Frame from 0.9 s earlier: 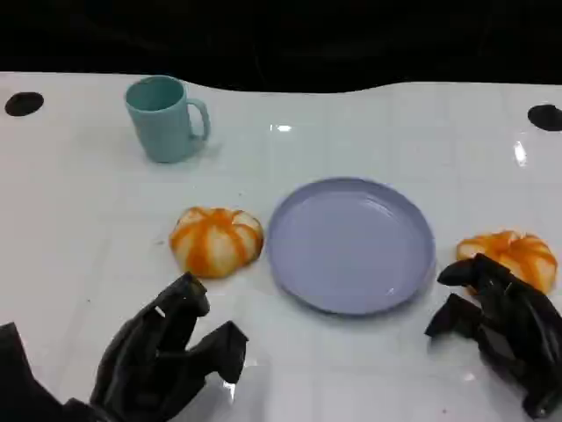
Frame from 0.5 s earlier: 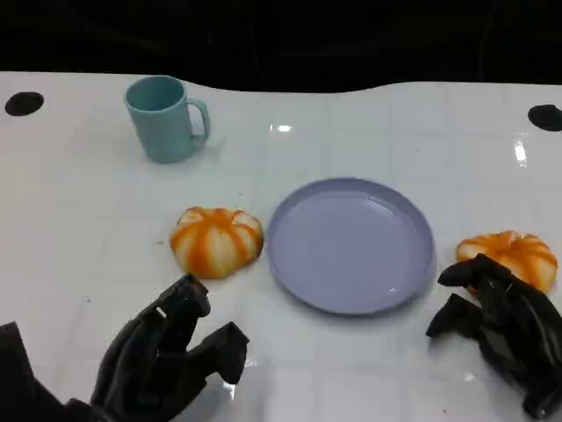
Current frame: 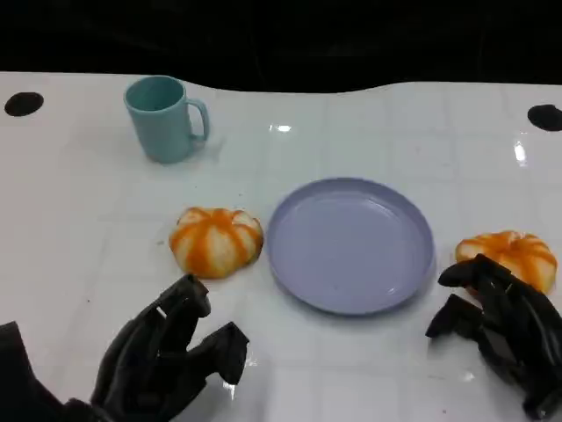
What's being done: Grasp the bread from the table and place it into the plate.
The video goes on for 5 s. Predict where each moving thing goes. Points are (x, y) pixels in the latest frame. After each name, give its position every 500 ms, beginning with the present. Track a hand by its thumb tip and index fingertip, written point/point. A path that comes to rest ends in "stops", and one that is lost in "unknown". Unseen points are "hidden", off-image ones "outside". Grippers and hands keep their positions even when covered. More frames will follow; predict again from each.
orange striped bread roll: (216, 242) (216, 242) (216, 242) (216, 242) (216, 242) (217, 242) (220, 243) (218, 246) (233, 187) (280, 164) (333, 192)
left robot hand: (234, 382)/(205, 314) (235, 341)/(232, 285) (239, 307)/(252, 216) (236, 291)/(249, 203) (232, 275)/(247, 190) (228, 274)/(237, 204) (227, 269)/(234, 216) (224, 268)/(227, 222) (241, 213)/(238, 166) (277, 202)/(286, 144) (325, 228)/(339, 173)

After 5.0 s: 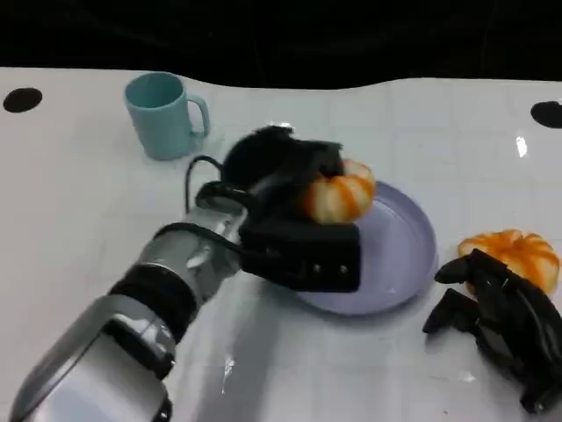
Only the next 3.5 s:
orange striped bread roll: (333, 192) (338, 210) (345, 214) (347, 225) stops
left robot hand: (325, 228)/(339, 173) (332, 243)/(346, 190) (333, 247)/(350, 194) (333, 247)/(350, 192) (341, 216)/(356, 164) (315, 224)/(318, 166) (276, 264)/(264, 202) (251, 308)/(229, 246)

